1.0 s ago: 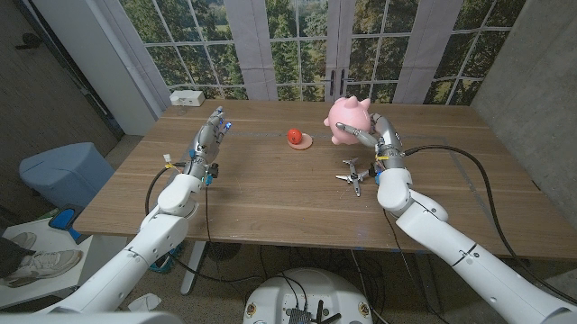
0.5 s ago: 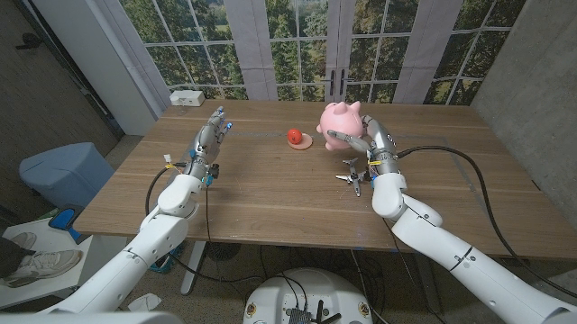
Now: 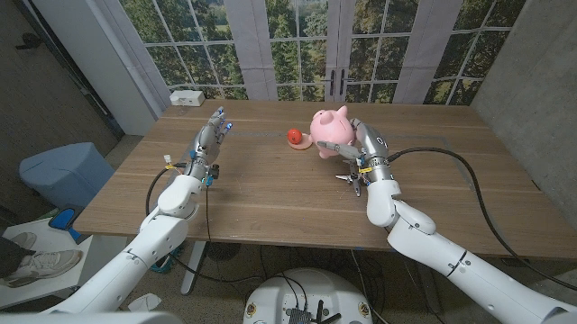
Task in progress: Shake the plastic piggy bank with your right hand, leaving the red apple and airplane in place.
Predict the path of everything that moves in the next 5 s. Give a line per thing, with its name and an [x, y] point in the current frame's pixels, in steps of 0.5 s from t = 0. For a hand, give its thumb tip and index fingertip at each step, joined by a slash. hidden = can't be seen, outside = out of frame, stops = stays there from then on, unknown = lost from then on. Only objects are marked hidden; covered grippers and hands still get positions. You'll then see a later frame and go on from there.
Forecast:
pink piggy bank: [332, 131] [324, 139] [318, 147] [313, 157] [310, 164] [310, 168] [311, 166] [314, 163] stops
right robot hand: [318, 143]/[350, 121] [312, 155]/[341, 127] [306, 165]/[332, 134] [303, 175]/[325, 142] [301, 182]/[322, 148] [301, 186]/[321, 152] [304, 181]/[321, 149] [307, 175]/[324, 146] [305, 166]/[326, 143] [316, 147]/[328, 136] [334, 136]/[333, 129]

